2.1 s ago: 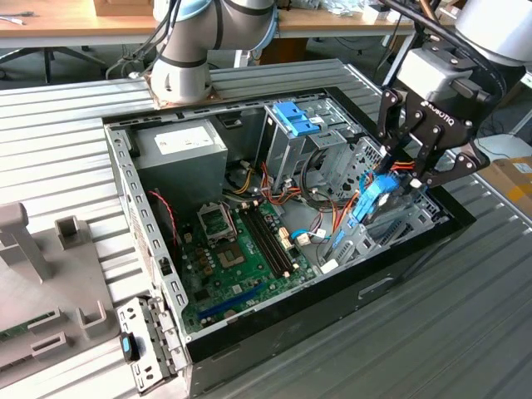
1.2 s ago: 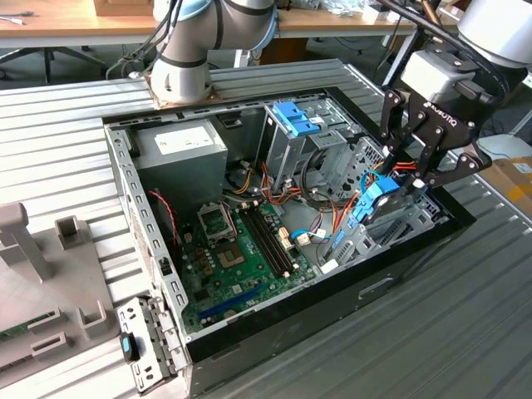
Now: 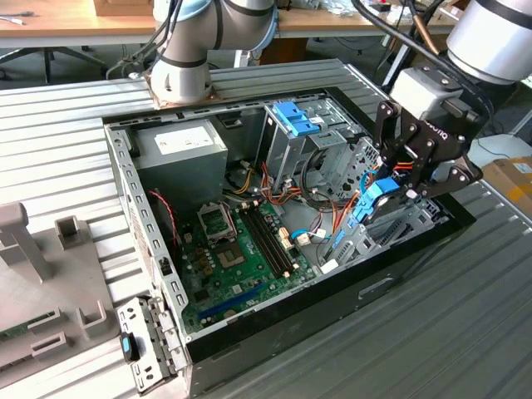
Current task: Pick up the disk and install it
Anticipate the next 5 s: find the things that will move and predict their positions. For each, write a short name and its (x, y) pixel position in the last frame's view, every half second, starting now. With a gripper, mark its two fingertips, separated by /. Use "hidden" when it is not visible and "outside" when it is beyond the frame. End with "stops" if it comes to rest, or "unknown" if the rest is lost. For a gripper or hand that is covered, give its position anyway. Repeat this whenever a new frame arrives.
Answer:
gripper: (383, 179)/(400, 197) (379, 184)/(397, 203) (379, 184)/(397, 203) (381, 187)/(395, 201) (386, 179)/(400, 194) (388, 178)/(402, 193) (389, 177)/(403, 192) (386, 173)/(407, 195) (390, 167)/(412, 190) (388, 171)/(409, 193) (378, 182)/(399, 204)

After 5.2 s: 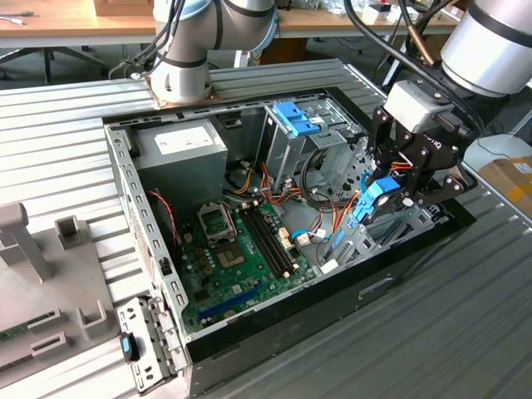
hard disk in blue caddy: (376, 215) (376, 214) (380, 209) (395, 188) (411, 167) (431, 141) (455, 111) (462, 128) (463, 142) (453, 152) (444, 162)
gripper: (376, 184)/(396, 206) (378, 187)/(392, 204) (382, 183)/(396, 198) (399, 157)/(414, 173) (416, 132)/(433, 148) (438, 100)/(457, 117) (460, 68)/(482, 84) (475, 70)/(499, 87) (475, 94)/(498, 112) (467, 104)/(490, 122) (457, 117)/(478, 135)

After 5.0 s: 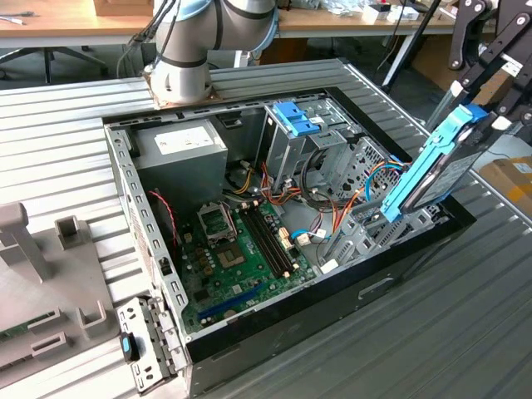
hard disk in blue caddy: (444, 162) (429, 165) (412, 169) (404, 174) (399, 179) (393, 187) (390, 192) (386, 198) (381, 206) (370, 222) (360, 235)
gripper: (457, 117)/(478, 135) (437, 125)/(457, 142) (417, 130)/(435, 146) (412, 133)/(429, 149) (405, 144)/(421, 160) (398, 154)/(414, 169) (396, 157)/(412, 172) (391, 164)/(406, 180) (385, 174)/(399, 189) (382, 179)/(396, 194) (381, 177)/(398, 195)

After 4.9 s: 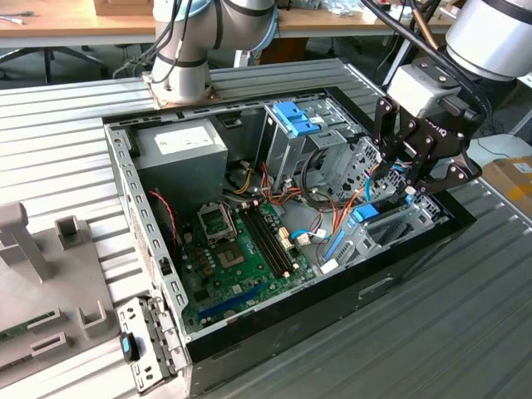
gripper: (382, 179)/(396, 194) (381, 177)/(398, 196) (381, 177)/(398, 196) (381, 177)/(398, 196) (381, 177)/(398, 196) (379, 177)/(399, 195) (378, 177)/(399, 194) (377, 177)/(400, 192) (377, 177)/(401, 191) (377, 177)/(401, 191) (386, 174)/(408, 188)

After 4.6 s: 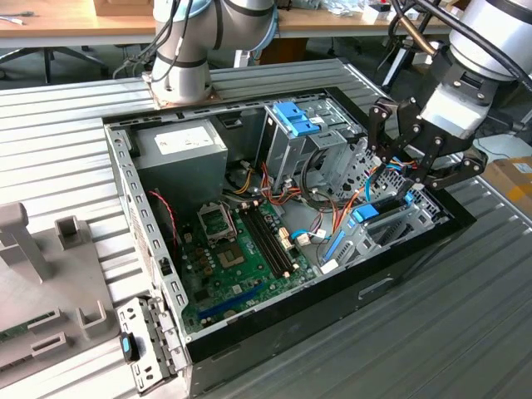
gripper: (378, 177)/(401, 191) (387, 174)/(410, 188) (393, 172)/(415, 186) (397, 171)/(420, 184) (402, 169)/(424, 182) (409, 166)/(431, 180) (411, 166)/(433, 179) (414, 161)/(437, 174) (420, 157)/(443, 170) (430, 155)/(452, 167) (428, 157)/(451, 167)

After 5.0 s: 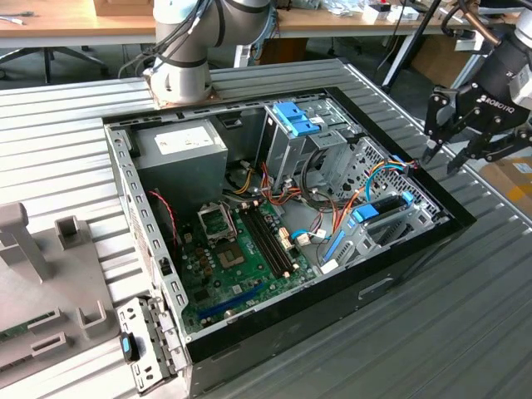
gripper: (428, 157)/(451, 167) (427, 160)/(449, 167) (425, 160)/(447, 165) (424, 158)/(446, 163) (421, 161)/(442, 166) (418, 156)/(439, 161) (416, 158)/(436, 163) (414, 159)/(435, 164) (412, 159)/(432, 164) (411, 160)/(431, 164) (417, 162)/(425, 163)

